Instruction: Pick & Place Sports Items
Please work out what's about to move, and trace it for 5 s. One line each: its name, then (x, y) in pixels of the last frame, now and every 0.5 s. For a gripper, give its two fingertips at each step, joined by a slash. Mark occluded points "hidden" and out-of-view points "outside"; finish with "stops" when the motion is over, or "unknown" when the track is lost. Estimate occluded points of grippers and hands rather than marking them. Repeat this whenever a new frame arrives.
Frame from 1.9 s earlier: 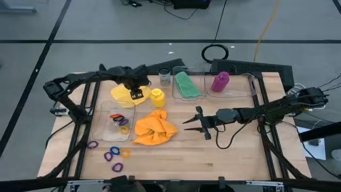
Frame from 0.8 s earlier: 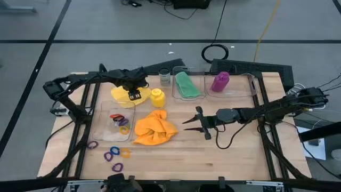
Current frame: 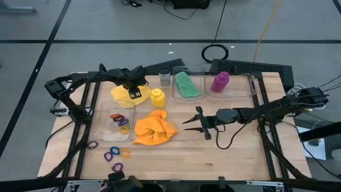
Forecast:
yellow hair tie: hidden hidden hidden (134, 91) (132, 87) (126, 92) (125, 110) (128, 117) stops
left gripper: (133, 92)/(132, 86) (132, 92)/(131, 88) (132, 92)/(132, 89) (133, 91)/(133, 89) (130, 88)/(130, 86) (124, 94)/(124, 92) (123, 111)/(123, 109) (127, 119)/(127, 117) (127, 118)/(127, 116) (128, 118)/(128, 116) (131, 121)/(132, 114)

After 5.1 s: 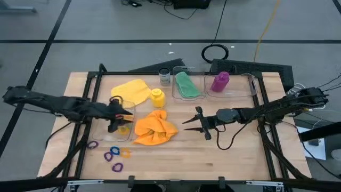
left gripper: (132, 122)/(133, 114) (142, 121)/(143, 113) (145, 108)/(143, 100) (141, 95)/(138, 88) (136, 92)/(134, 85) (137, 91)/(133, 84) (136, 93)/(132, 86) (137, 94)/(132, 87) (135, 94)/(132, 89) (133, 92)/(132, 90) (133, 89)/(132, 87)

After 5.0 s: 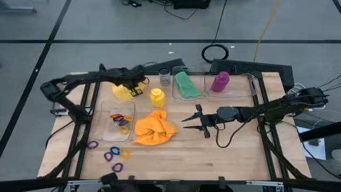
yellow cloth: (129, 88) (128, 87) (138, 92) (148, 100) (154, 105) (158, 106) (160, 106) (161, 105) (160, 105) (163, 103) (174, 97)
left gripper: (133, 89)/(132, 87) (129, 87)/(128, 85) (135, 91)/(135, 89) (144, 98)/(143, 97) (151, 104)/(151, 102) (154, 105)/(154, 103) (155, 105)/(155, 103) (156, 105)/(156, 103) (155, 103)/(155, 101) (154, 103)/(153, 98) (151, 107)/(149, 97)
right gripper: (181, 122)/(182, 127) (181, 121)/(182, 127) (180, 119)/(181, 126) (176, 110)/(176, 122) (164, 99)/(163, 114) (163, 96)/(161, 110) (164, 96)/(162, 108) (164, 97)/(163, 105) (164, 99)/(164, 104) (168, 99)/(167, 100) (177, 93)/(176, 94)

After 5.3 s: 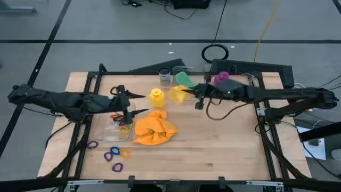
yellow cloth: (180, 94) (187, 88) (188, 88) (186, 85) (185, 83) (186, 84) stops
left gripper: (150, 109)/(146, 97) (152, 118)/(150, 105) (156, 124)/(156, 111) stops
right gripper: (182, 89)/(181, 91) (187, 81)/(186, 83) (185, 81)/(185, 83) (185, 79)/(185, 81) (186, 76)/(187, 79) (189, 67)/(185, 74) (180, 73)/(177, 81) (182, 77)/(180, 83) (186, 80)/(184, 86) (189, 80)/(187, 85) (187, 75)/(186, 80)

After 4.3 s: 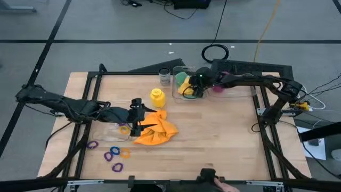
left gripper: (157, 125)/(157, 112) (156, 125)/(157, 112) (158, 125)/(158, 112) (163, 121)/(160, 109) (163, 111)/(159, 100) (163, 102)/(158, 92) (162, 95)/(157, 86) (161, 97)/(156, 87) stops
right gripper: (190, 82)/(188, 87) (188, 77)/(186, 82) (185, 86)/(184, 92) (183, 109)/(184, 116) (186, 116)/(187, 123) stops

